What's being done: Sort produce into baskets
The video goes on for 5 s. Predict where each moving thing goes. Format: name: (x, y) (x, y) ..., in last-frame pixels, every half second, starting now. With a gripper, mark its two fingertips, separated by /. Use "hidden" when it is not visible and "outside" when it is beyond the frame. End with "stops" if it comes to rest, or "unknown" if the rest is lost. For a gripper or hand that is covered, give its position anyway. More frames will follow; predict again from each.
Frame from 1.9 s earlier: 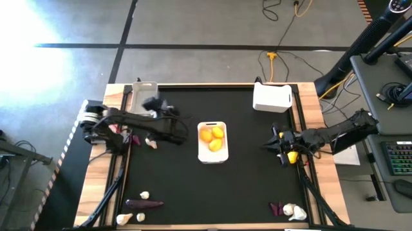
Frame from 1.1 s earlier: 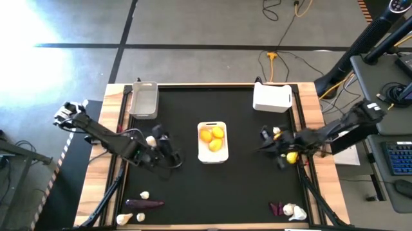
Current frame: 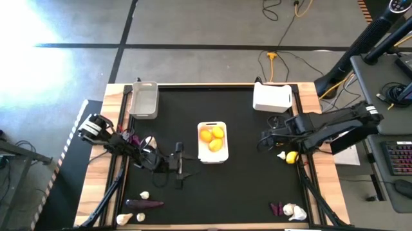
right gripper: (271, 137)/(270, 148) (278, 132)/(273, 147) (284, 131)/(274, 144) (286, 132)/(274, 143) (286, 133)/(276, 145) (284, 133)/(276, 146) (283, 132)/(273, 144) (286, 132)/(272, 140) (288, 133)/(275, 140) stops

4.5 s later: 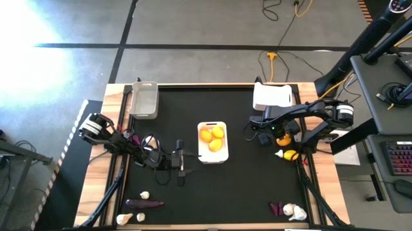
orange: (283, 139) (280, 139) (277, 139) hidden hidden hidden hidden (214, 133) stops
left gripper: (202, 156)/(202, 169) (202, 156)/(202, 169) (202, 155)/(202, 169) (198, 151)/(199, 166) (187, 144)/(192, 158) (187, 144)/(192, 158) (187, 144)/(192, 158) (187, 144)/(192, 158) (188, 144)/(193, 159) (190, 145)/(194, 160) (193, 145)/(197, 158)
right gripper: (290, 135)/(276, 141) (286, 135)/(273, 140) (276, 134)/(264, 139) (240, 127)/(231, 136) (220, 132)/(211, 140) (220, 132)/(210, 140) (221, 132)/(211, 141) (234, 138)/(222, 149) (264, 151)/(252, 159) (289, 158)/(277, 159) (294, 161)/(284, 155)

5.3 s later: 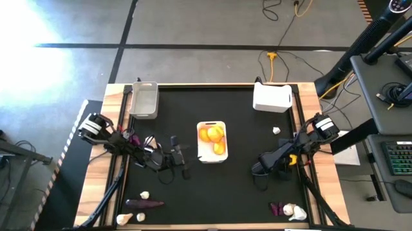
yellow lemon: (291, 158) hidden hidden hidden hidden hidden (208, 147) stops
right gripper: (293, 163)/(287, 154) (270, 159)/(263, 156) (248, 155)/(239, 158) (220, 146)/(211, 153) (216, 145)/(207, 152) (220, 144)/(210, 154) (231, 147)/(219, 157) (260, 157)/(248, 166) (277, 152)/(267, 162) (283, 146)/(275, 159) (283, 146)/(276, 157)

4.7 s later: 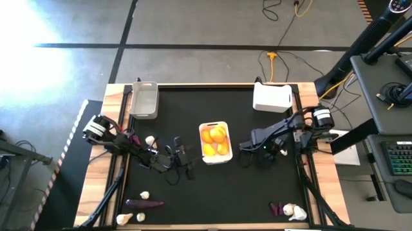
small garlic bulb: hidden hidden hidden hidden hidden hidden (276, 127) (268, 125) (260, 122) hidden hidden
pointed garlic bulb: (283, 152) (281, 152) (283, 151) (285, 161) (286, 171) stops
right gripper: (284, 146)/(276, 158) (283, 146)/(276, 156) (283, 147)/(279, 154) (281, 141)/(275, 150) (279, 135)/(271, 145) (279, 129)/(272, 137) (279, 124)/(272, 130) (271, 122)/(265, 127) (263, 119)/(256, 125) (262, 103)/(256, 108) (271, 94)/(266, 99)

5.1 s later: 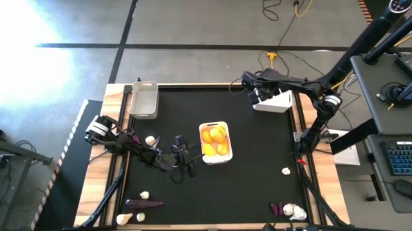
pointed garlic bulb: (286, 171) (286, 171) (286, 171) (286, 171) (286, 171) (286, 171) (286, 171) (285, 171) (280, 175) (277, 178) (277, 178)
right gripper: (273, 94)/(268, 99) (275, 93)/(267, 101) (276, 98)/(266, 107) (277, 122)/(267, 132) (277, 146)/(267, 156) (279, 166)/(270, 176) (286, 166)/(279, 177) (285, 167)/(279, 176) (276, 165)/(269, 175) (267, 164)/(259, 174) (270, 167)/(261, 177)

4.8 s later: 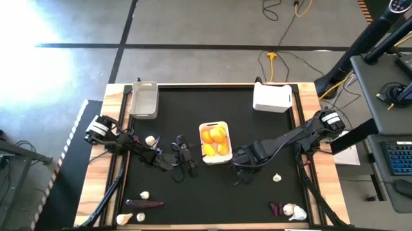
right gripper: (261, 163)/(253, 174) (284, 173)/(273, 181) (285, 175)/(274, 182) (284, 175)/(273, 182) (282, 175)/(273, 182) (281, 175)/(271, 181) (279, 175)/(270, 180) (279, 174)/(269, 180) (277, 173)/(268, 180) stops

